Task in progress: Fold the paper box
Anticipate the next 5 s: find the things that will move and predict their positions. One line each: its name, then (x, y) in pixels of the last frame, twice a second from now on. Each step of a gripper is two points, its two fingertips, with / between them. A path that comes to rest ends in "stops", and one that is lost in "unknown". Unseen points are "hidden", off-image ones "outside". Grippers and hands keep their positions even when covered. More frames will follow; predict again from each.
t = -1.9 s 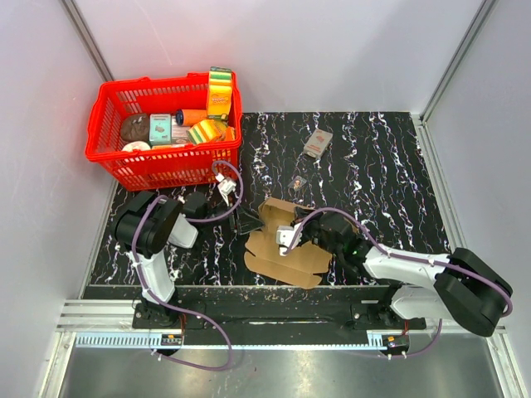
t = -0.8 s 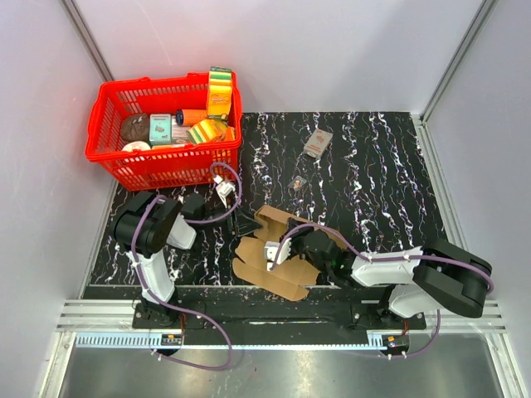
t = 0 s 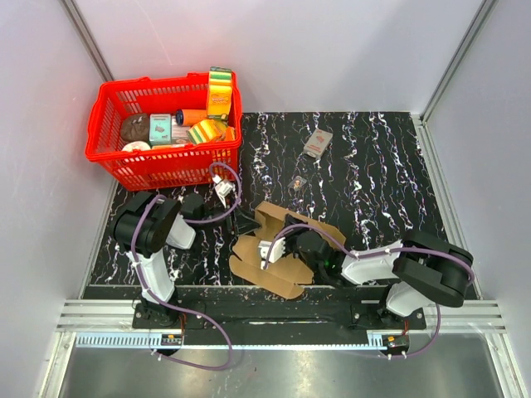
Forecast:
brown cardboard box: (282, 249) (280, 245) (278, 246) (276, 247) (275, 243) (279, 238) (280, 236) (279, 237) stops
left gripper: (260, 223)/(260, 226) (258, 221)/(258, 224) (258, 221)/(258, 225) (258, 220)/(258, 224) (257, 215)/(257, 218) (257, 212)/(257, 215) (257, 211)/(257, 214) (257, 213)/(257, 216) (259, 214)/(259, 217) (262, 216)/(262, 220) (265, 218)/(264, 221)

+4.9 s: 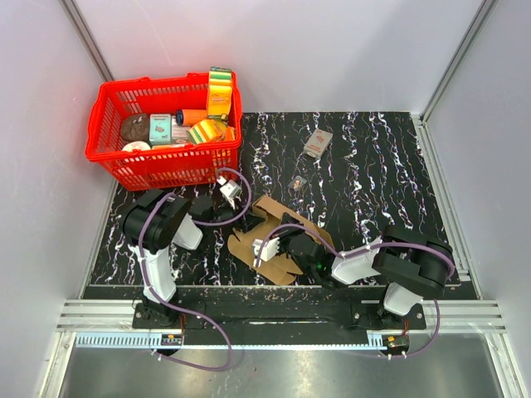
left gripper: (265, 218)/(264, 221) (265, 215)/(264, 219) (264, 212)/(262, 217) (263, 209)/(258, 221) (263, 208)/(255, 226) (264, 207)/(253, 227) (264, 206)/(253, 227) (264, 206)/(254, 228) (266, 207)/(255, 230) (268, 209)/(256, 231) (268, 211)/(258, 233)
right gripper: (286, 214)/(282, 226) (286, 215)/(282, 227) (286, 215)/(281, 227) (286, 215)/(281, 227) (285, 214)/(281, 227) (287, 211)/(280, 226) (299, 215)/(295, 227) (290, 204)/(296, 219) (283, 205)/(293, 219) (280, 207)/(291, 221) (280, 209)/(290, 223)

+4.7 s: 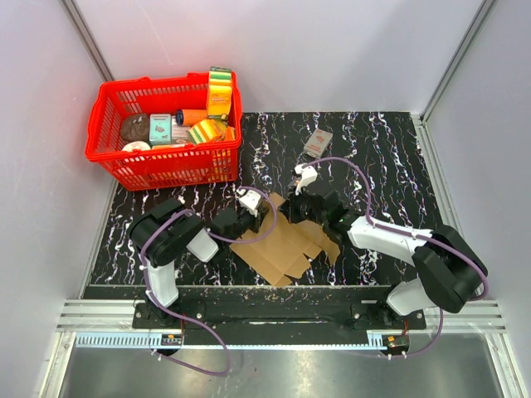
left gripper: (268, 210)/(257, 232) (269, 211)/(259, 233) (271, 214)/(262, 235) (268, 220)/(260, 240) (268, 218)/(255, 240) (267, 205)/(252, 229) (295, 185)/(275, 203) (311, 187)/(291, 198) (312, 198)/(296, 203) (312, 202)/(296, 205) (308, 206)/(292, 208)
right gripper: (280, 208)/(290, 222) (280, 209)/(290, 223) (280, 210)/(290, 224) (280, 210)/(290, 224) (278, 204)/(288, 217) (316, 202)/(320, 216) (338, 227)/(340, 241) (335, 240)/(337, 252) (332, 244)/(335, 255) stops

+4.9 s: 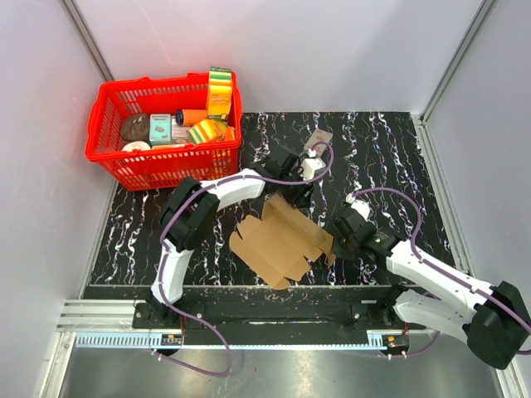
left gripper: (309, 205)/(294, 207) (299, 210)/(285, 210) (286, 204)/(272, 205) (273, 198)/(259, 199) (265, 195)/(250, 197) (262, 204)/(246, 208) (265, 209)/(250, 216) (267, 214)/(254, 223) (267, 215)/(254, 225) stops
right gripper: (330, 243)/(334, 255) (327, 232)/(332, 246) (318, 215)/(324, 229) (312, 210)/(319, 224) (315, 207)/(320, 221) (312, 207)/(318, 222) (314, 209)/(319, 223) (315, 211)/(320, 224) (310, 212)/(316, 224) (305, 213)/(312, 223) (302, 214)/(310, 224)

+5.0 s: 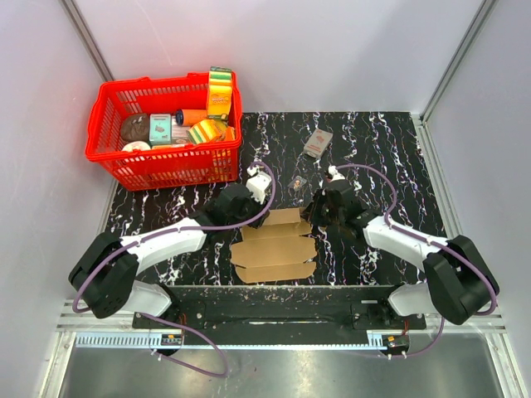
right gripper: (302, 214)/(310, 224) (312, 219)/(319, 228) (318, 221)/(321, 230) (315, 220)/(318, 230) (311, 219)/(315, 229) (303, 218)/(308, 227) (303, 219)/(307, 229) (313, 207)/(317, 220) (323, 195)/(328, 211) (338, 187)/(341, 205) (362, 189)/(366, 204)

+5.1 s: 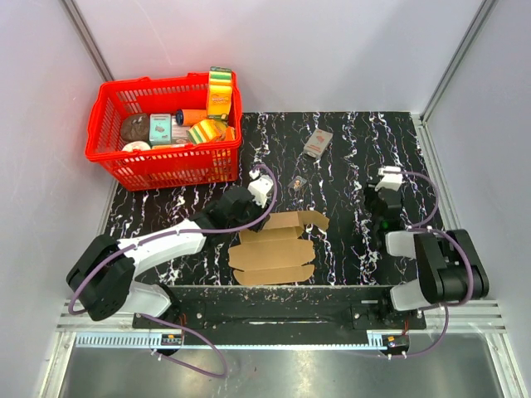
right gripper: (366, 189)/(369, 204) (363, 188)/(372, 199) (365, 186)/(373, 199) (365, 186)/(373, 199) (365, 186)/(373, 199) (365, 186)/(373, 199) (365, 186)/(373, 199) (365, 186)/(373, 199) (367, 184)/(373, 198) (367, 179)/(373, 193) (356, 163)/(364, 177)

